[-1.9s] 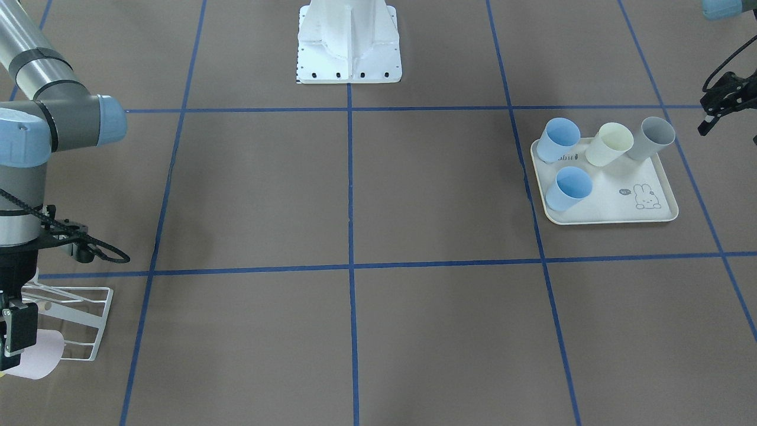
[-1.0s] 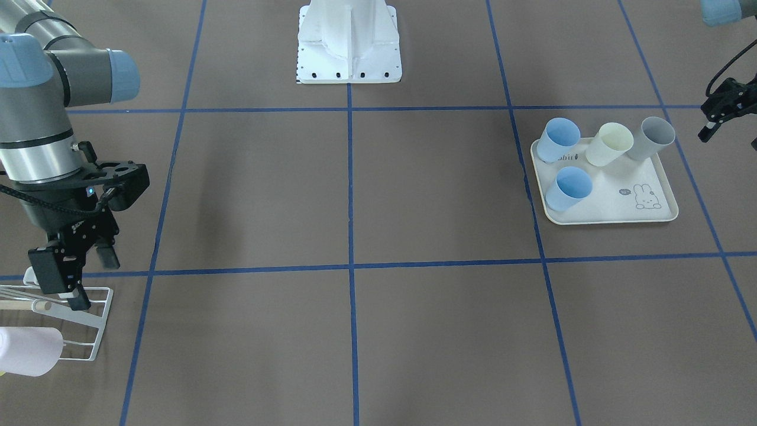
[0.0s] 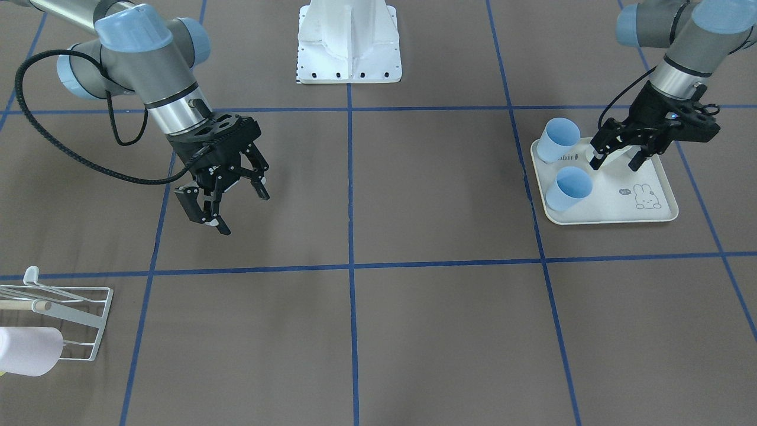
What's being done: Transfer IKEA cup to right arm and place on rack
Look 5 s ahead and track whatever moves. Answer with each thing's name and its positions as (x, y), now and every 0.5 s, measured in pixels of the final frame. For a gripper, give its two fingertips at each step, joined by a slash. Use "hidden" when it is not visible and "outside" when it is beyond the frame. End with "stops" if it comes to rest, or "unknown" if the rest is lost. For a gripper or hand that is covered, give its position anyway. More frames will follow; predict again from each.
light blue cup: (569, 188) (569, 188) (571, 188) (580, 189) (589, 190) (574, 181) (515, 156) (459, 128) (411, 95) (394, 110) (380, 105)
robot's left gripper: (631, 169)/(595, 168) (618, 174)/(583, 175) (604, 186)/(582, 187) (594, 188)/(586, 188) (597, 186)/(596, 186) (613, 182)/(613, 182) (554, 169)/(553, 168) (475, 120)/(474, 120) (430, 105)/(430, 104) (417, 124)/(417, 124) (401, 116)/(401, 116)
robot's right gripper: (263, 200)/(228, 232) (276, 190)/(244, 222) (277, 188)/(245, 221) (277, 188)/(245, 221) (280, 187)/(248, 220) (300, 174)/(272, 207) (327, 147)/(305, 182) (343, 125)/(325, 161) (349, 116)/(332, 152) (354, 109)/(338, 145) (359, 105)/(344, 141)

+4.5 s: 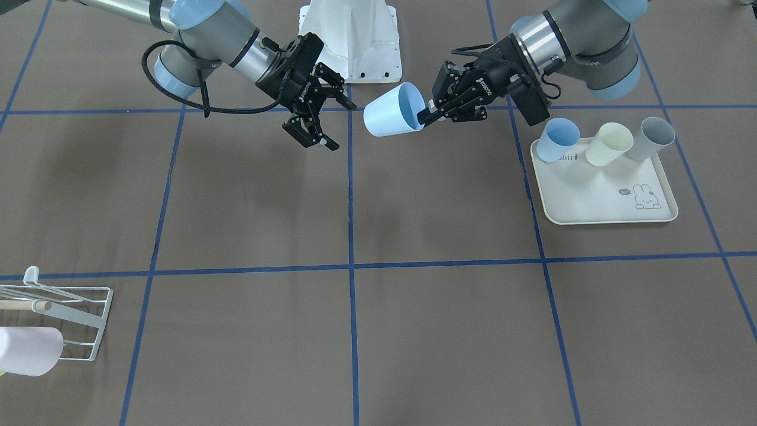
light blue cup: (394, 110) (380, 105) (369, 101) (366, 102) (363, 103) (364, 103) (363, 105) (363, 106) (359, 113) (338, 144) (246, 188)
robot's left gripper: (418, 124)/(417, 124) (402, 116)/(401, 116) (393, 111)/(392, 111) (388, 114)/(388, 114) (388, 113)/(387, 112) (389, 114)/(388, 113) (389, 114)/(389, 114) (392, 114)/(387, 109) (426, 129)/(399, 104) (486, 155)/(450, 136) (617, 165)/(572, 149)
robot's right gripper: (354, 109)/(338, 145) (359, 105)/(344, 141) (360, 104)/(345, 140) (362, 100)/(348, 136) (363, 99)/(350, 135) (365, 100)/(353, 133) (365, 103)/(356, 130) (364, 104)/(354, 131) (356, 118)/(345, 144) (319, 155)/(305, 179) (232, 191)/(219, 214)

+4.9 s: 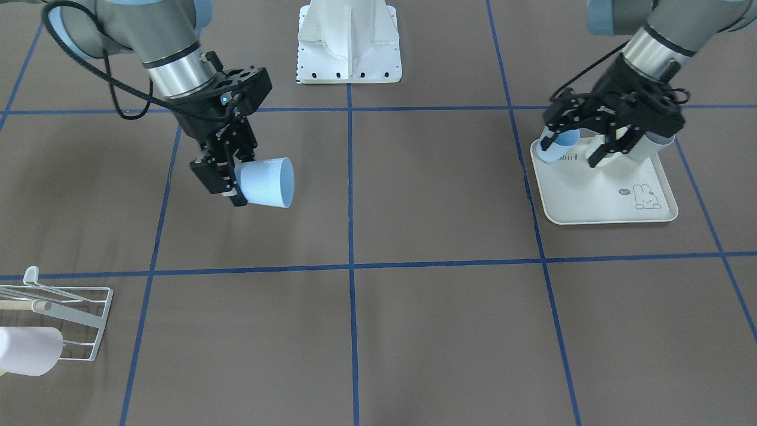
light blue cup: (265, 182) (129, 226) (28, 259) hidden hidden hidden hidden hidden hidden hidden hidden
robot's left gripper: (599, 164)/(555, 148) (704, 162)/(653, 147) (729, 157)/(677, 143) stops
robot's right gripper: (248, 184)/(235, 207) (79, 240)/(74, 265) outside outside outside outside outside outside outside outside outside

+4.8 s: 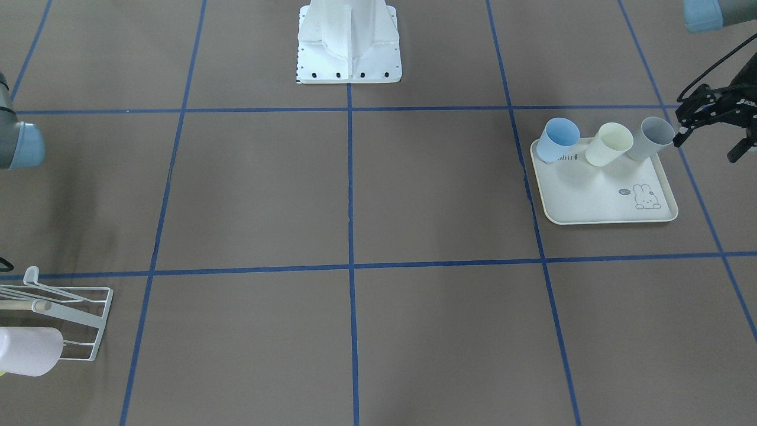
robot's left gripper: (729, 159)/(678, 145) (729, 159)/(678, 145) (729, 159)/(678, 145) (728, 158)/(678, 144) (728, 158)/(677, 143) (737, 154)/(686, 141) (751, 141)/(702, 131) (741, 136)/(696, 129) (704, 137)/(665, 131) (698, 138)/(665, 134) (682, 139)/(670, 137)
robot's right gripper: outside outside outside outside outside outside (92, 223)/(35, 262) (172, 177)/(126, 212) (201, 170)/(159, 203) stops

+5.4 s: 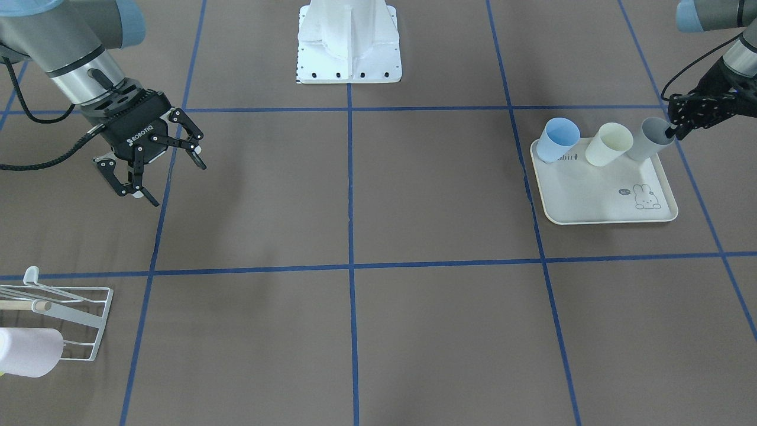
grey cup: (649, 138) (649, 139) (649, 141) (664, 130) (679, 119) (645, 103) (532, 96) (437, 101) (387, 106) (352, 110) (350, 111)
robot's left gripper: (679, 139)/(668, 137) (675, 138)/(671, 137) (676, 139)/(676, 138) (707, 131)/(706, 131) (721, 118)/(720, 118) (673, 93)/(672, 92) (542, 97)/(542, 97) (432, 100)/(431, 100) (396, 109)/(395, 109) (378, 110)/(378, 110) (376, 110)/(376, 110)
robot's right gripper: (201, 170)/(159, 203) (201, 170)/(159, 203) (209, 168)/(169, 202) (251, 159)/(219, 196) (281, 151)/(258, 190) (297, 143)/(278, 183) (327, 130)/(311, 171) (342, 113)/(330, 154) (346, 108)/(336, 148) stops

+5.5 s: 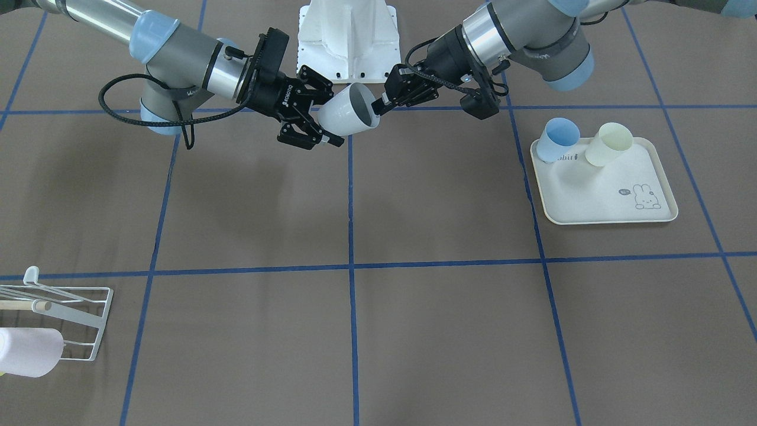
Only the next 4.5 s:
grey cup: (348, 111) (341, 118) (316, 149) (225, 182) (104, 214) (26, 234) hidden hidden hidden (1, 265)
robot's left gripper: (377, 110)/(376, 110) (400, 117)/(379, 108) (467, 140)/(434, 129) (572, 138)/(532, 127) (660, 144)/(613, 133) (717, 144)/(668, 132) stops
robot's right gripper: (349, 113)/(342, 141) (342, 119)/(334, 147) (309, 160)/(297, 186) (241, 200)/(229, 225) (116, 229)/(102, 253) outside outside outside outside outside

